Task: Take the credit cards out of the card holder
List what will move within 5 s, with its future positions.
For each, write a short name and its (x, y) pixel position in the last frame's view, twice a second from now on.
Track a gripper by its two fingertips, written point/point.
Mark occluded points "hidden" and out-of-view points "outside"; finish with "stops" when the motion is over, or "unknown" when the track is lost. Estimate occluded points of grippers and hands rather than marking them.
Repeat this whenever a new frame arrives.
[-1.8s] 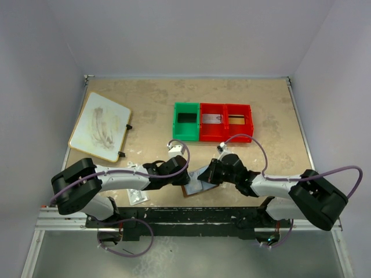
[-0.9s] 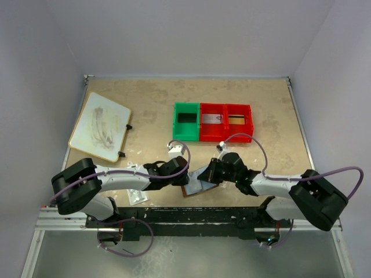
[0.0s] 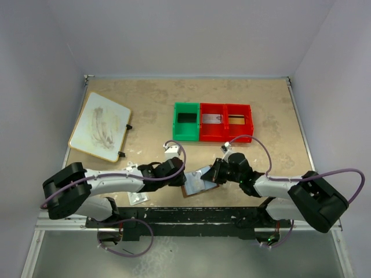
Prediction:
robot's left gripper: (183, 178)/(185, 178) (191, 180)/(195, 180) (191, 180)/(194, 181) stops

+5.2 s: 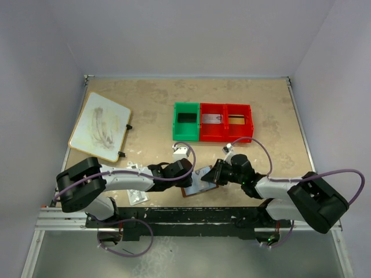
silver credit card: (202, 178) (203, 177) (205, 162) (207, 141) (208, 124) (208, 118) hidden hidden hidden hidden hidden
robot's left gripper: (190, 180)/(191, 180) (190, 180)/(191, 180) (184, 178)/(188, 178) (169, 166)/(183, 168) (142, 140)/(162, 140) (131, 147)/(151, 148) (125, 146)/(145, 146) stops
robot's right gripper: (202, 178)/(202, 178) (202, 175)/(202, 175) (206, 161)/(206, 161) (210, 142)/(210, 142) (220, 120)/(220, 120) (216, 114)/(216, 114) (213, 112)/(213, 112) (211, 111)/(211, 111) (211, 112)/(211, 112) (210, 114)/(210, 114) (210, 117)/(210, 116)

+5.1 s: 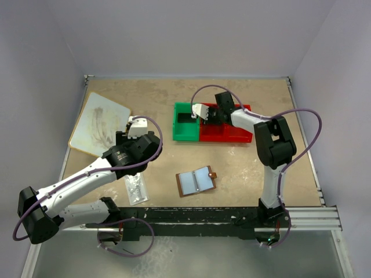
robot's left gripper: (123, 145)/(143, 144) (124, 145)/(144, 145) (124, 145)/(144, 145) (123, 145)/(143, 144) (118, 144)/(140, 142) (110, 143)/(131, 137) (103, 142)/(124, 134) stops
robot's right gripper: (210, 121)/(211, 117) (212, 121)/(213, 116) (212, 118)/(214, 112) (214, 105)/(227, 94) (208, 124)/(225, 121) (185, 163)/(199, 161) (181, 180)/(195, 177) (180, 181)/(193, 178) (181, 181)/(194, 179) (181, 182)/(193, 180) (182, 178)/(193, 177)

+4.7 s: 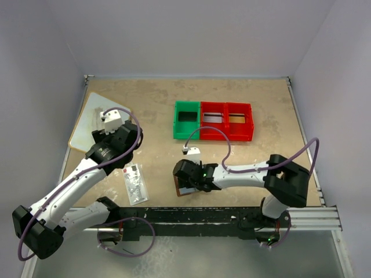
brown card holder with blue sleeves: (194, 181) (194, 179) (193, 179) (193, 179) (193, 179) (192, 178) (192, 177) (191, 176) (189, 177) stops
robot's left gripper: (105, 143)/(125, 136) (105, 143)/(126, 136) (107, 143)/(127, 137) (114, 143)/(132, 138) (164, 163)/(175, 162) (177, 176)/(185, 175) (157, 164)/(166, 161) (143, 160)/(153, 157) (141, 161)/(152, 157) (156, 163)/(166, 161) (166, 170)/(174, 169)
robot's right gripper: (180, 181)/(191, 179) (182, 177)/(193, 177) (181, 177)/(191, 176) (185, 176)/(192, 177) (186, 176)/(193, 177) (187, 176)/(193, 177) (180, 172)/(193, 172) (178, 172)/(191, 170) (179, 172)/(189, 171) stops

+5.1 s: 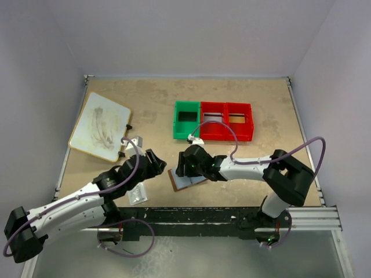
brown card holder with blue sleeves: (187, 175) (185, 175) (184, 175) (182, 175) stops
robot's left gripper: (157, 165)/(165, 163) (144, 163)/(153, 160) (142, 163)/(151, 159) (145, 163)/(154, 160) (167, 174)/(174, 172) (150, 166)/(157, 162) (141, 164)/(149, 160) (141, 164)/(148, 160) (142, 164)/(150, 160) (159, 170)/(166, 168) (168, 173)/(173, 171)
robot's right gripper: (177, 172)/(187, 171) (173, 172)/(185, 170) (173, 173)/(184, 170) (175, 172)/(182, 171) (174, 171)/(180, 171) (167, 172)/(180, 170) (168, 172)/(179, 169) (168, 172)/(179, 169) (169, 172)/(179, 169) stops

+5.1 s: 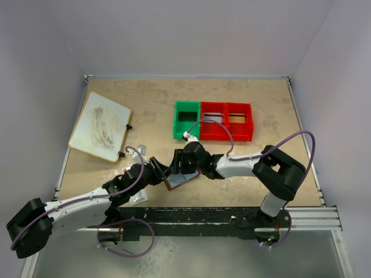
brown card holder with blue sleeves: (181, 174) (181, 174) (181, 174) (181, 174) (183, 174) (185, 175) (187, 175) (186, 175) (185, 175) (188, 176) (190, 177)
robot's left gripper: (169, 173)/(174, 170) (165, 177)/(170, 175) (169, 180)/(174, 178) (175, 178)/(178, 176) (175, 177)/(176, 176) (182, 174)/(186, 173) (186, 173)/(193, 172) (178, 171)/(186, 170) (165, 165)/(178, 163) (169, 173)/(180, 173) (182, 190)/(191, 190)
robot's right gripper: (169, 170)/(178, 169) (169, 170)/(178, 169) (169, 170)/(178, 169) (169, 170)/(178, 169) (174, 168)/(187, 168) (189, 162)/(205, 163) (200, 162)/(215, 165) (195, 161)/(207, 163) (196, 174)/(207, 178) (187, 166)/(198, 171) (184, 158)/(197, 161)

